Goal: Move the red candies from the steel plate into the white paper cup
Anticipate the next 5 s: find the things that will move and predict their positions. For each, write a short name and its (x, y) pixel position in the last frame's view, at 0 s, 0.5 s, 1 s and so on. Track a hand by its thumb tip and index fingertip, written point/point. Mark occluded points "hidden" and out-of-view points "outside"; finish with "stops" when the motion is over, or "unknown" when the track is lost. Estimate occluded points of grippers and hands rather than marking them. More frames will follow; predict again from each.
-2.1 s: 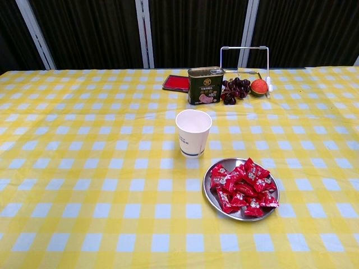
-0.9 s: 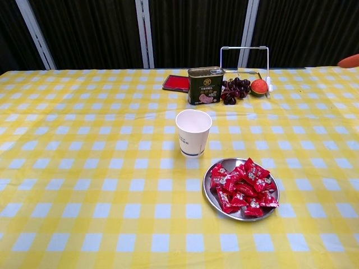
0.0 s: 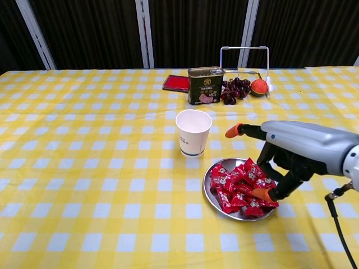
red candy: (221, 181) (221, 181) (221, 181) (220, 182) (210, 183) (180, 191) stops
red candy: (219, 173) (219, 173) (219, 173) (218, 174) (211, 174) (203, 178) (205, 185) stops
red candy: (227, 201) (227, 201) (226, 201) (225, 202) (221, 201) (215, 197) (219, 200) stops
red candy: (234, 178) (234, 178) (234, 179) (233, 181) (229, 179) (218, 176) (219, 164) (207, 124) (193, 106) (191, 114) hidden
red candy: (238, 198) (238, 198) (239, 199) (238, 197) (231, 189) (219, 180) (217, 175) stops
red candy: (246, 189) (246, 189) (246, 190) (245, 190) (241, 188) (233, 187) stops
red candy: (254, 207) (254, 207) (254, 206) (255, 202) (252, 199) (246, 201) stops
red candy: (245, 174) (245, 174) (245, 175) (245, 175) (240, 173) (232, 170) stops
red candy: (250, 168) (250, 168) (250, 169) (250, 171) (244, 169) (235, 163) stops
red candy: (259, 173) (259, 173) (259, 173) (259, 174) hidden (246, 168) stops
red candy: (262, 184) (262, 184) (262, 184) (261, 184) (257, 184) (251, 182) stops
red candy: (268, 188) (268, 188) (268, 188) (268, 189) hidden (257, 190) stops
robot hand with orange fingertips: (252, 192)/(225, 136) (243, 207)/(220, 155) (245, 210)/(224, 165) (244, 209)/(229, 175) (234, 195)/(225, 175) (220, 179)/(218, 173) (222, 168)/(219, 163) (210, 127)/(208, 122) (196, 108)/(195, 104) (195, 115)/(192, 107) (200, 119)/(190, 98)

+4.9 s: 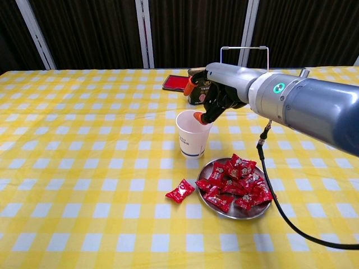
red candy: (205, 185) (205, 185) (205, 185) (205, 185) (205, 185) (205, 185) (206, 184) (205, 177) stops
red candy: (219, 200) (219, 200) (219, 200) (219, 200) (218, 200) (218, 202) (215, 201) (209, 193) (217, 196) stops
red candy: (218, 173) (218, 173) (218, 173) (218, 173) (218, 173) (219, 174) (221, 173) (221, 171) (223, 169) (225, 168) (225, 168)
red candy: (232, 188) (232, 188) (232, 188) (232, 188) (232, 188) (232, 191) (228, 197) (220, 193) (221, 184) (221, 182) (221, 180)
red candy: (246, 201) (246, 201) (246, 201) (246, 201) (243, 202) (243, 203) (241, 202) (231, 197) (222, 182) (222, 155) (212, 126)
red candy: (232, 171) (232, 171) (232, 171) (232, 171) (232, 171) (234, 180) (240, 187) (235, 184) (228, 169) (229, 142) (218, 113)
red candy: (236, 163) (236, 163) (236, 163) (236, 163) (237, 164) (244, 173) (246, 178) (240, 176) (233, 160) (233, 133) (222, 104)
red candy: (246, 168) (246, 168) (246, 168) (246, 168) (246, 168) (251, 173) (252, 176) (245, 173) (238, 159) (239, 131) (228, 102)
red candy: (251, 182) (251, 182) (251, 182) (251, 182) (250, 182) (251, 185) hidden hidden (240, 178) stops
red candy: (257, 190) (257, 190) (257, 190) (257, 190) (257, 190) (257, 191) hidden hidden (252, 186) stops
red candy: (265, 196) (265, 196) (265, 196) (265, 196) (263, 196) (262, 198) (260, 199) stops
robot hand with orange fingertips: (194, 114)/(185, 95) (223, 140)/(209, 111) (247, 180)/(229, 131) (252, 198)/(234, 150) (250, 203)/(233, 159) (248, 205)/(234, 174) (243, 204)/(238, 185) (233, 200)/(231, 184) (226, 185)/(224, 169) (227, 158)/(225, 141) (216, 129)/(215, 112)

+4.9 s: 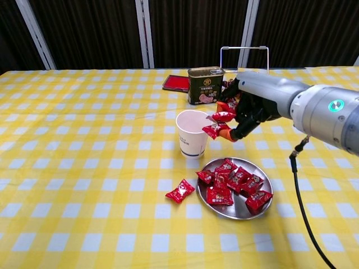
red candy: (215, 129) (196, 113) (189, 114) (187, 117) (190, 116) hidden hidden hidden hidden hidden hidden
red candy: (222, 117) (203, 100) (195, 101) (192, 105) (192, 106) (187, 113) hidden hidden hidden hidden hidden
red candy: (226, 107) (206, 92) (199, 94) (197, 97) (197, 99) (198, 101) (198, 113) (193, 120) (189, 129) stops
red candy: (232, 105) (212, 90) (205, 91) (203, 93) (203, 95) (203, 99) (205, 101) (200, 106) (197, 134) stops
robot hand with orange fingertips: (219, 132)/(219, 115) (200, 115)/(200, 99) (192, 115)/(193, 101) (190, 119)/(190, 104) (194, 113)/(191, 105) (194, 114)/(190, 110) (200, 112)/(195, 107) (197, 117)/(191, 113) (195, 124)/(186, 109) (206, 120)/(195, 104) (254, 174)/(235, 139)

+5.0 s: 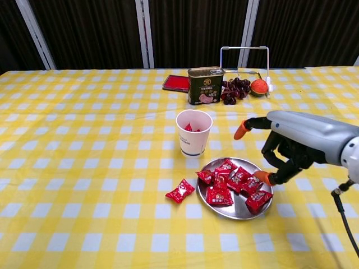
red candy: (239, 179) (239, 179) (239, 179) (239, 179) (240, 179) (248, 181) (255, 183) (253, 184) (250, 178) stops
red candy: (252, 184) (252, 184) (252, 184) (252, 184) (252, 184) (252, 187) (252, 192) (252, 192) (244, 176) (223, 132) (207, 115)
red candy: (259, 200) (259, 200) (259, 200) (258, 199) (257, 198) (261, 195) (265, 192) (264, 194) stops
robot hand with orange fingertips: (254, 174)/(235, 139) (268, 199)/(249, 160) (264, 208)/(244, 168) (256, 209)/(237, 170) (251, 208)/(235, 172) (251, 203)/(240, 182) (252, 197)/(245, 191) (250, 193)/(244, 193) (242, 176)/(237, 176) (221, 132)/(217, 132) (206, 114)/(202, 115)

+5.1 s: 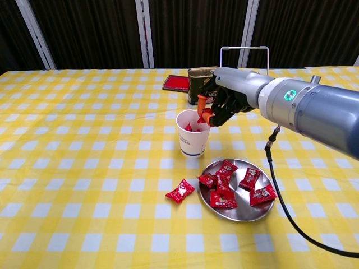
steel plate: (236, 190) (236, 190) (236, 190) (236, 190) (236, 190) (236, 189) (232, 188) (229, 187) (225, 190) stops
red candy: (208, 180) (208, 180) (208, 180) (208, 180) (208, 180) (207, 178) (203, 179) (206, 183) (210, 194) stops
red candy: (223, 200) (223, 200) (223, 200) (223, 200) (223, 200) (222, 199) (219, 198) (223, 202) (229, 206) stops
red candy: (227, 169) (227, 169) (227, 169) (227, 169) (227, 169) (226, 167) (223, 167) (222, 167) (221, 175) stops
red candy: (223, 183) (223, 183) (223, 183) (223, 183) (223, 183) (222, 182) (221, 182) (225, 184) (231, 188) (234, 190) (234, 191)
red candy: (250, 178) (250, 178) (250, 178) (250, 178) (250, 178) (249, 178) (245, 178) (243, 178) stops
red candy: (205, 115) (203, 128) stops
red candy: (263, 195) (263, 195) (263, 195) (263, 195) (263, 195) (262, 195) (257, 195) (254, 195) (252, 191) (242, 152) (216, 124)
robot hand with orange fingertips: (204, 114)/(200, 115) (200, 117)/(192, 105) (223, 139)/(212, 120) (250, 176)/(236, 151) (267, 201)/(253, 178) (267, 205)/(256, 187) (260, 203)/(251, 186) (258, 202)/(252, 189) (256, 195)/(253, 187) (245, 156)/(244, 148) (219, 128)/(218, 121)

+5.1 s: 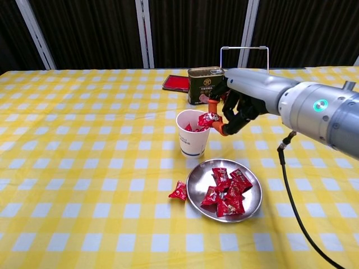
red candy: (241, 180) (241, 180) (241, 180) (241, 180) (241, 180) (245, 184) (247, 181) (245, 173) (233, 141) (209, 116) (195, 122)
red candy: (210, 119) (195, 117) (195, 129) stops
robot hand with orange fingertips: (213, 123)/(213, 116) (199, 120)/(197, 113) (206, 119)/(196, 105) (240, 170)/(225, 147) (244, 189)/(231, 165) (244, 197)/(235, 178) (241, 190)/(237, 179) (237, 176)/(236, 173) (224, 141)/(224, 139) (202, 115)/(201, 114) (190, 120)/(186, 118)

